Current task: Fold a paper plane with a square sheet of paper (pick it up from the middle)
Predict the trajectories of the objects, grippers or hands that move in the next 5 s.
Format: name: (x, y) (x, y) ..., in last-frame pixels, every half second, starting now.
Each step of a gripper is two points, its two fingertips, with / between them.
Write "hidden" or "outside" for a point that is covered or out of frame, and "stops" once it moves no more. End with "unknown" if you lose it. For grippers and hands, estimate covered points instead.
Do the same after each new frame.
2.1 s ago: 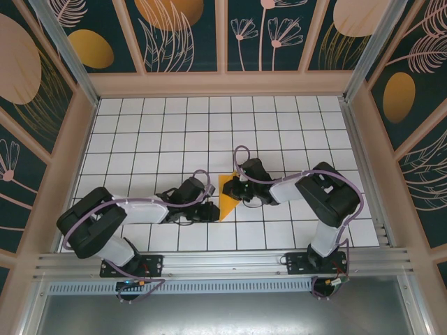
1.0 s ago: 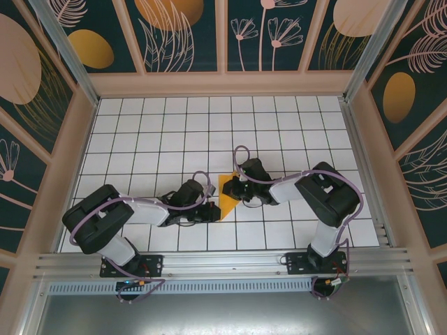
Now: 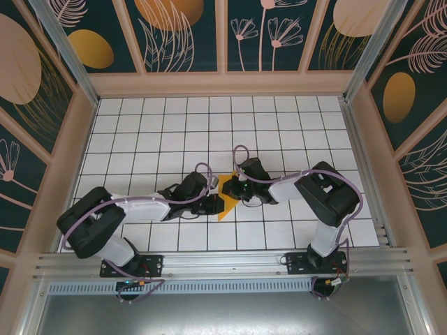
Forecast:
robot's left gripper: (224, 207)/(225, 207) (223, 212)/(224, 212) (216, 226)/(216, 226) (220, 207)/(221, 207) (219, 203)/(219, 203) stops
robot's right gripper: (222, 191)/(223, 192) (222, 191)/(223, 192) (222, 191)/(223, 192) (222, 190)/(223, 191) (222, 189)/(223, 190) (225, 189)/(226, 190) (224, 188)/(225, 189) (229, 187)/(230, 187) (251, 168)/(252, 169) (233, 171)/(234, 172) (230, 179)/(230, 180)

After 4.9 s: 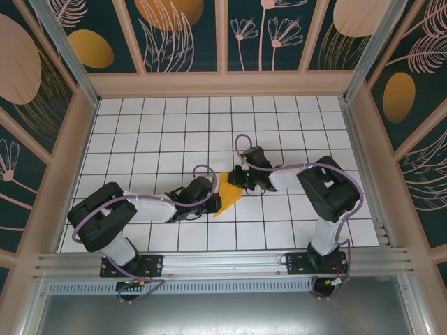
robot's left gripper: (219, 203)/(220, 203) (219, 203)/(220, 203) (219, 203)/(220, 203) (220, 203)/(220, 203) (223, 197)/(224, 197) (220, 209)/(222, 209) (209, 220)/(210, 220) (212, 194)/(216, 193) (217, 197)/(220, 197) stops
robot's right gripper: (229, 180)/(230, 180) (243, 168)/(243, 168) (231, 170)/(232, 171) (228, 181)/(229, 181) (228, 180)/(229, 180) (228, 180)/(229, 180) (228, 180)/(229, 180) (226, 181)/(227, 181) (226, 182)/(227, 182) (228, 175)/(231, 176) (236, 182)/(238, 183)

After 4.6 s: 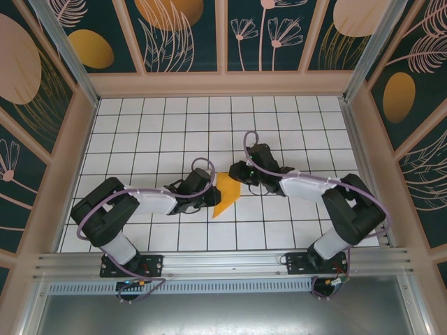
robot's left gripper: (218, 198)/(220, 198) (218, 199)/(220, 199) (218, 199)/(220, 199) (218, 199)/(220, 199) (218, 199)/(220, 199) (221, 196)/(223, 196) (225, 204)/(225, 204) (218, 216)/(219, 216) (215, 218)/(216, 218) (212, 195)/(215, 194) (214, 186)/(221, 186)
robot's right gripper: (230, 172)/(233, 173) (236, 185)/(238, 186) (227, 182)/(228, 183) (237, 169)/(238, 170) (225, 178)/(226, 179) (227, 182)/(228, 183) (227, 182)/(228, 183) (227, 182)/(228, 183) (227, 182)/(228, 183) (228, 178)/(232, 179) (242, 193)/(248, 196)

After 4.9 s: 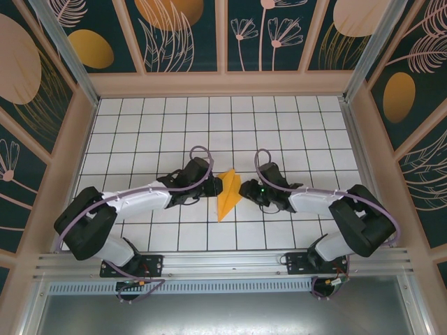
robot's left gripper: (214, 186)/(220, 185) (215, 188)/(222, 188) (214, 192)/(220, 192) (215, 192)/(220, 192) (215, 192)/(219, 192) (215, 192)/(219, 192) (215, 192)/(219, 192) (213, 193)/(218, 193) stops
robot's right gripper: (241, 191)/(248, 194) (239, 191)/(245, 195) (238, 191)/(244, 195) (235, 189)/(241, 194) (233, 187)/(239, 192) (230, 185)/(237, 190) (225, 179)/(232, 184) (227, 179)/(234, 183) (228, 185)/(235, 190) (222, 186)/(229, 191) (219, 188)/(223, 190)

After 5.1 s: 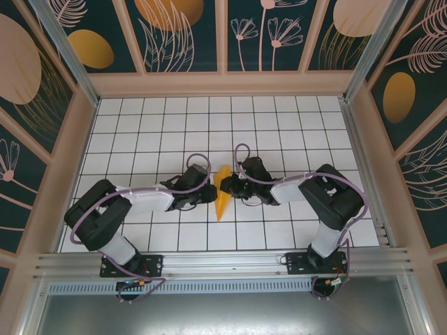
orange folded paper: (223, 191) (237, 167) (240, 175) (230, 185) (222, 188) (222, 188) (224, 188) (225, 190) stops
robot's left gripper: (210, 194)/(215, 193) (196, 180)/(203, 178) (172, 179)/(182, 174) (160, 181)/(170, 176) (162, 182)/(173, 176) (172, 187)/(183, 182) (175, 186)/(186, 181) (175, 186)/(187, 182) (180, 188)/(192, 184) (187, 188)/(199, 184) (193, 188)/(205, 184)
robot's right gripper: (220, 187)/(222, 188) (235, 166)/(236, 167) (244, 166)/(246, 165) (226, 185)/(231, 182) (207, 175)/(227, 174) (230, 176)/(242, 179) (226, 180)/(232, 183) (233, 183)/(238, 188) (227, 183)/(229, 183) (226, 195)/(228, 196) (236, 201)/(237, 201)

